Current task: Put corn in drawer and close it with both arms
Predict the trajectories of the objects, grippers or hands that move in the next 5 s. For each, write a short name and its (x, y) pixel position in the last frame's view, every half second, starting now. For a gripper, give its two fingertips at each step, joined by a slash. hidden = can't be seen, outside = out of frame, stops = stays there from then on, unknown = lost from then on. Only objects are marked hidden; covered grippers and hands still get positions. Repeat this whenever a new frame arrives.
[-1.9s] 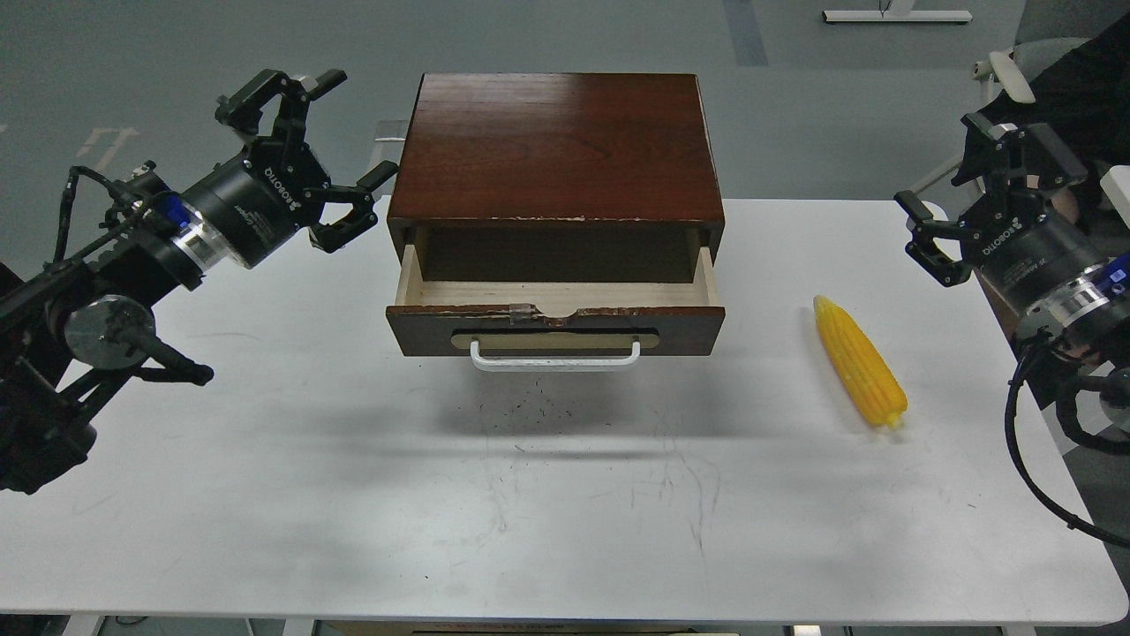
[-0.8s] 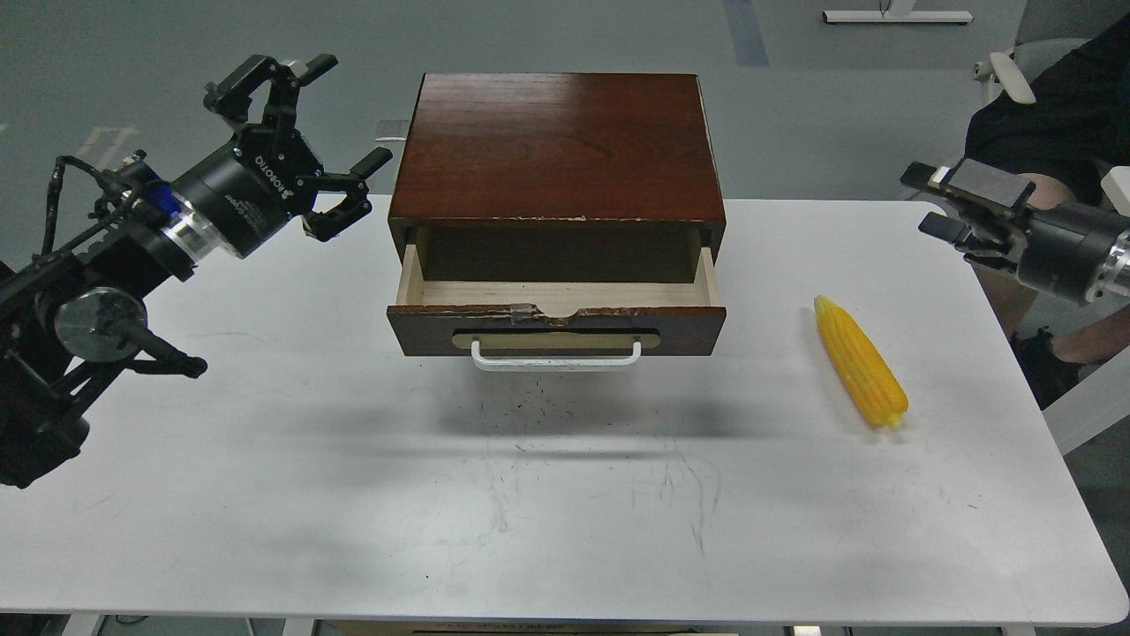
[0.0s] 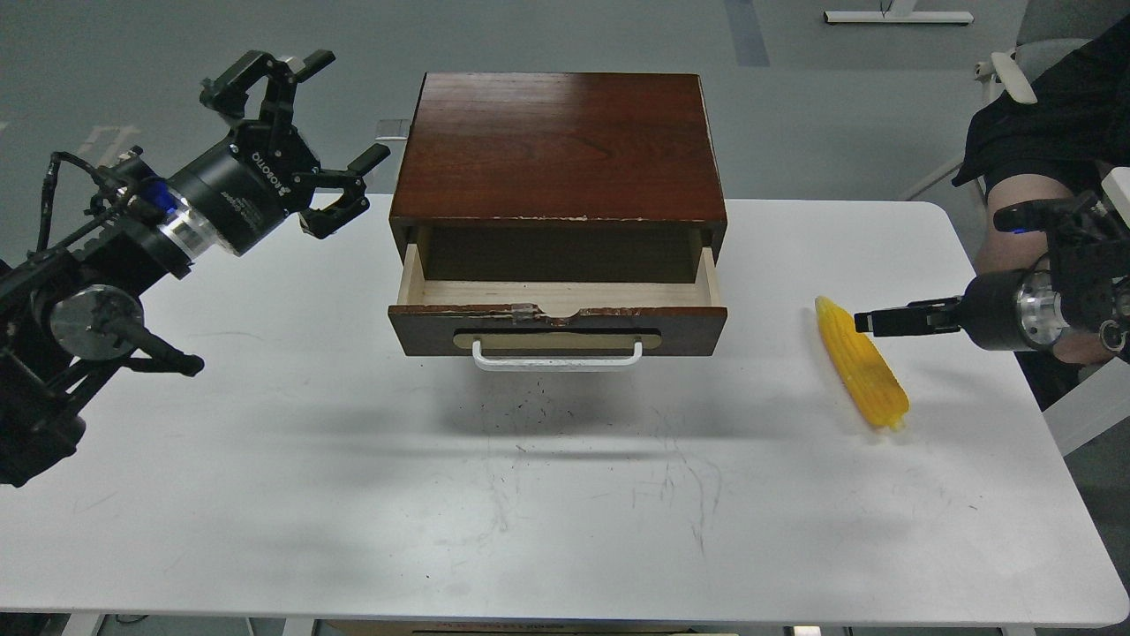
yellow corn cob: (860, 362) (860, 362) (860, 362) (861, 294) (808, 212) (684, 218) (560, 225) (545, 246) (540, 266) stops
robot's left gripper: (318, 47)/(375, 134) (315, 47)/(371, 134) (312, 46)/(369, 133) (301, 43)/(358, 130) (286, 35)/(345, 123) (262, 28)/(322, 118) (261, 27)/(321, 117) (257, 26)/(317, 116) (256, 27)/(316, 117) (238, 22)/(298, 113) outside/(301, 65)
robot's right gripper: (856, 329)/(912, 320) (839, 350)/(895, 335) (843, 368)/(868, 362) (860, 361)/(862, 360) (800, 197)/(803, 196) (627, 221)/(629, 218) (570, 233)/(570, 230) (572, 277)/(574, 243) (571, 295)/(578, 215) (551, 174)/(593, 111) (769, 31)/(789, 84)

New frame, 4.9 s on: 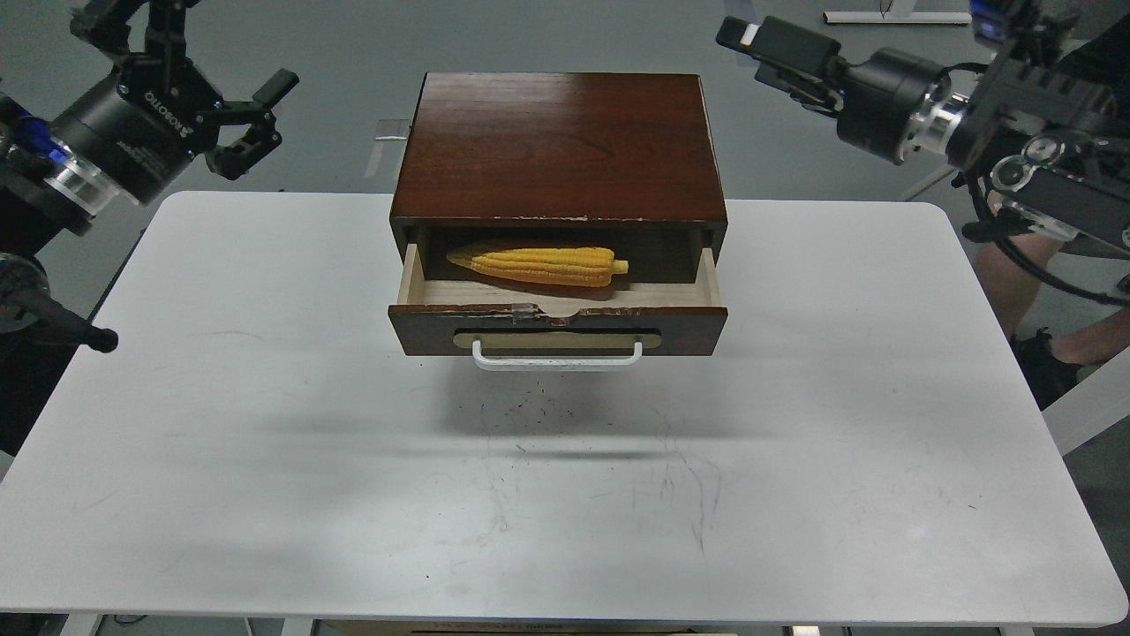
yellow corn cob: (539, 267) (539, 267) (539, 267) (539, 267) (539, 267) (539, 267) (539, 264) (536, 260) (535, 252) (533, 240) hidden
wooden drawer with white handle: (556, 299) (556, 299) (556, 299) (556, 299) (556, 299) (556, 299) (555, 296) (553, 293) (553, 286) (553, 273) (554, 259)
robot's left gripper: outside/(280, 58) (504, 92)/(500, 137) (629, 350)/(629, 350) (569, 404)/(569, 404) (556, 386)/(556, 386) (544, 377)/(544, 377) (540, 371)/(540, 371) (541, 366)/(541, 366) (525, 343)/(525, 343) (512, 330)/(512, 330) (506, 303)/(506, 303)
robot's right gripper: (731, 33)/(763, 74) (916, 58)/(886, 131) (925, 121)/(898, 189) (925, 125)/(898, 193) stops

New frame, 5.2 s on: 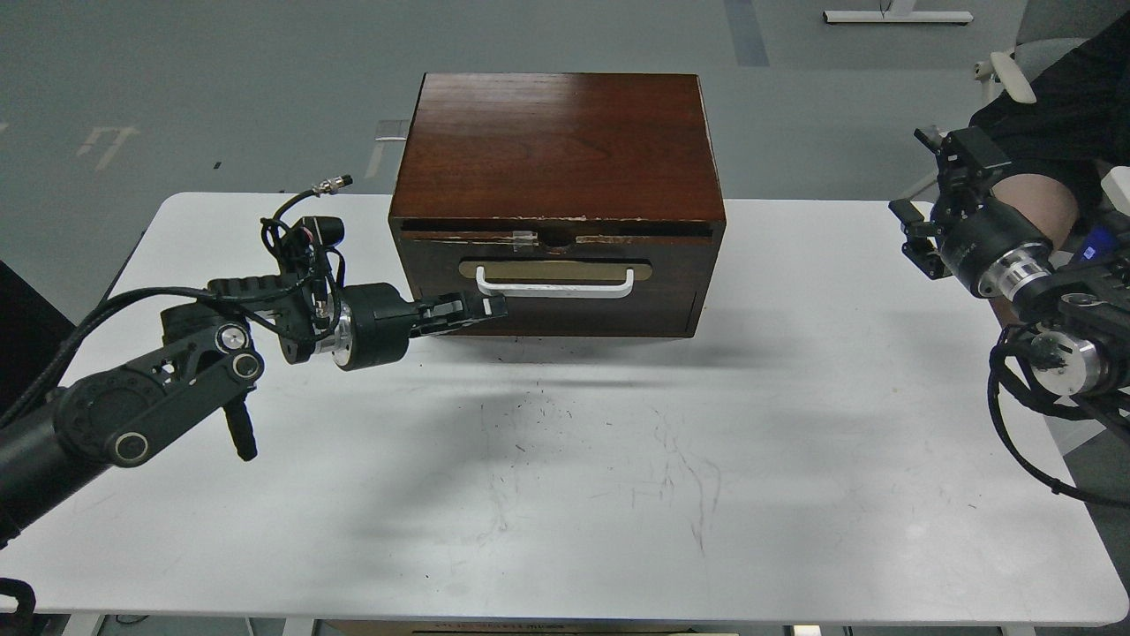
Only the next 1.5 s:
robot's left gripper: (507, 299)/(507, 299) (507, 288)/(507, 288) (520, 298)/(509, 302) (507, 162)/(500, 219)

